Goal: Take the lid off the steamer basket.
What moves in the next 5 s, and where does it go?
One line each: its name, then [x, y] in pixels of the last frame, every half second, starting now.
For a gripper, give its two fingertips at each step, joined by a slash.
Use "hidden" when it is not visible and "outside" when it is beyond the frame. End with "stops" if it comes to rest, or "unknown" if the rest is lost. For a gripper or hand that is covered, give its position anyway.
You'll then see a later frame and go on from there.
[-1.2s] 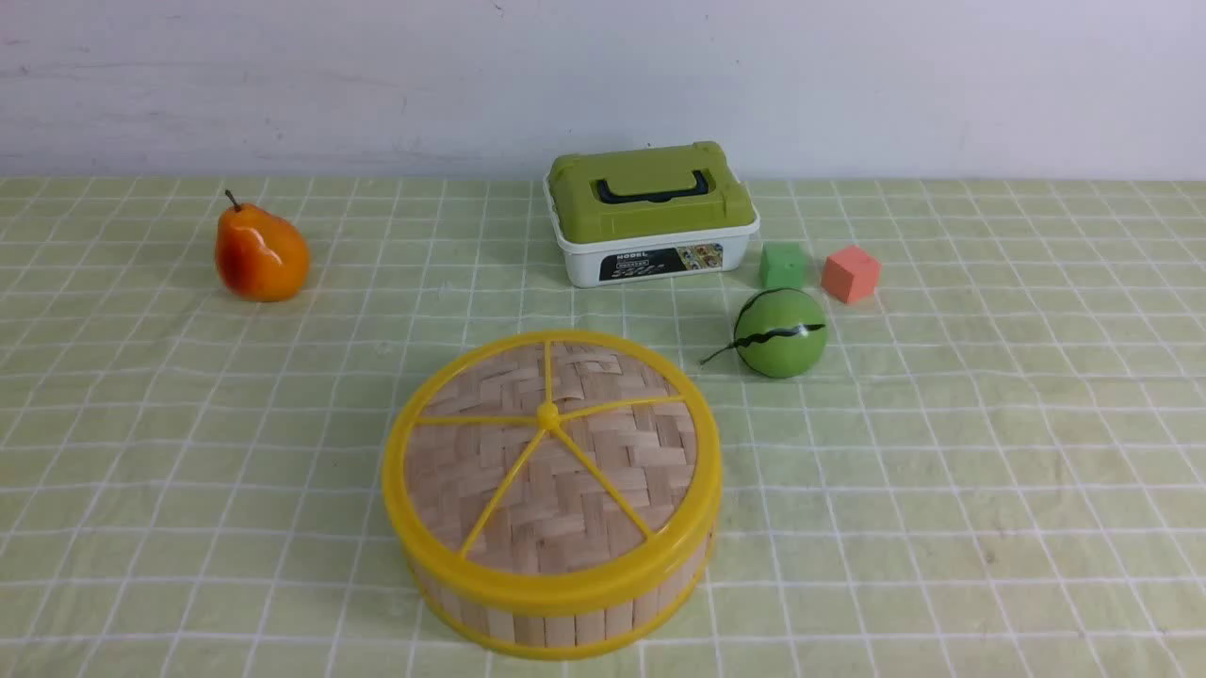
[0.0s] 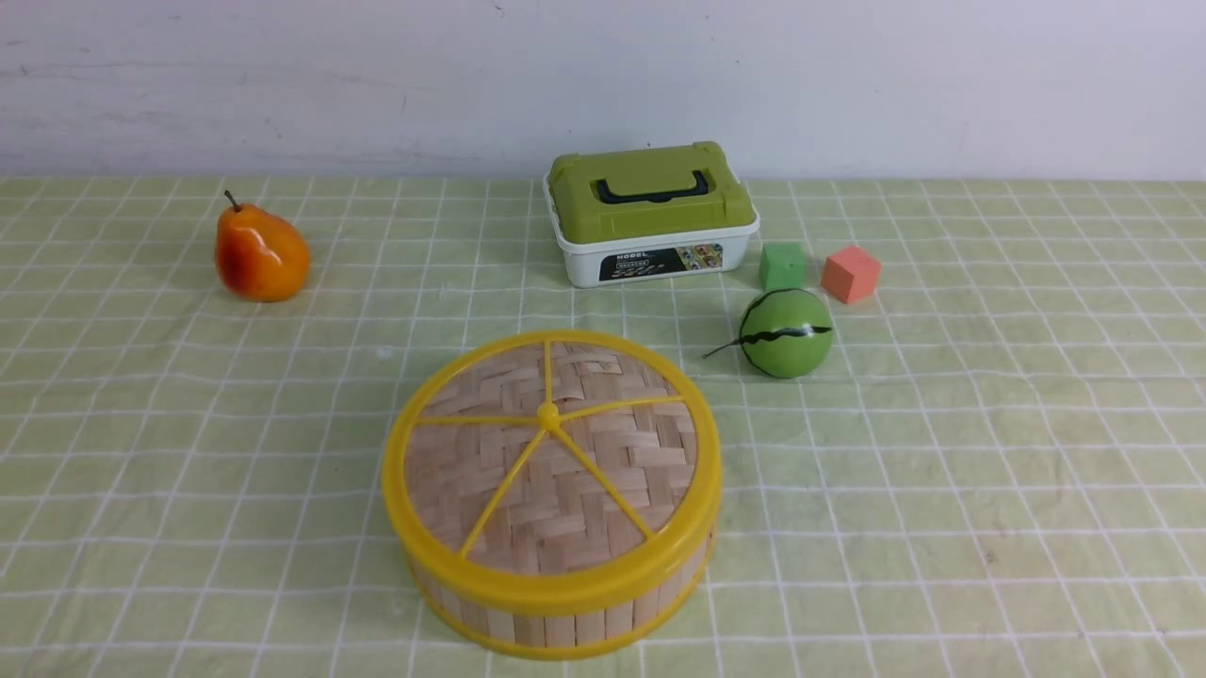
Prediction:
yellow-rimmed woven bamboo lid: [552, 465] [552, 465] [552, 465] [552, 465] [552, 465] [552, 465] [552, 465] [552, 465] [554, 467] [839, 147] [963, 437]
robot's right gripper: outside outside outside outside outside [1060, 389]/[1062, 387] [590, 384]/[614, 361] [529, 449]/[575, 404] [541, 413]/[551, 404] [829, 86]/[843, 76] [957, 384]/[971, 378]

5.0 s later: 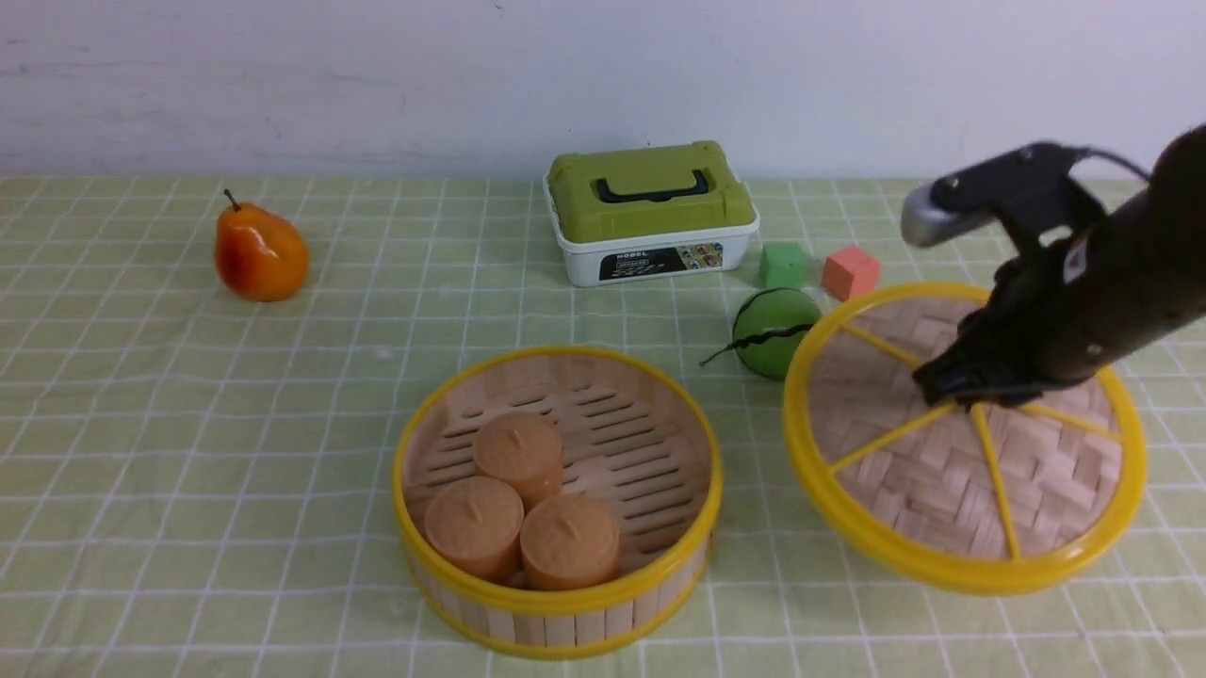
yellow-rimmed woven bamboo lid: [963, 437] [941, 464] [920, 490] [908, 505] stops
robot's right gripper: [957, 384]/[971, 378] [904, 400]/[955, 383] outside outside outside outside outside outside stops

